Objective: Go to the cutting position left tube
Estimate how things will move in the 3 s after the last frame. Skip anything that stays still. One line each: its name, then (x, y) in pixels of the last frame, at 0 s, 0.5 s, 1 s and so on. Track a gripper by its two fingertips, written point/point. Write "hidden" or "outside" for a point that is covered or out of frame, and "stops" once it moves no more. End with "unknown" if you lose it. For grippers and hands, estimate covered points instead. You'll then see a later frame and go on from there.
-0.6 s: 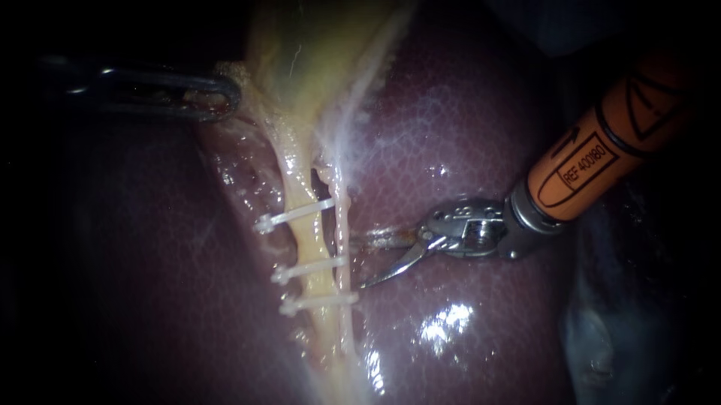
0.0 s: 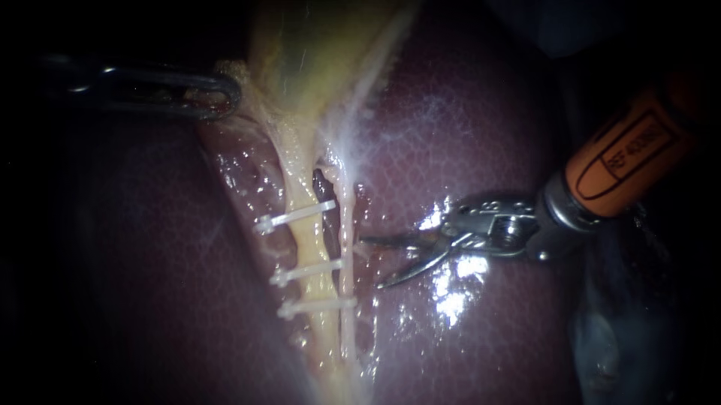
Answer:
yellow tube with white clips: (313, 256) (311, 256) (309, 256) (306, 256) (303, 256) stops
right gripper: (377, 287)/(359, 240) (357, 280)/(346, 237) (337, 274)/(332, 234) (317, 268)/(319, 232) (296, 277)/(286, 240) (275, 287)/(253, 248) (263, 292)/(233, 253)

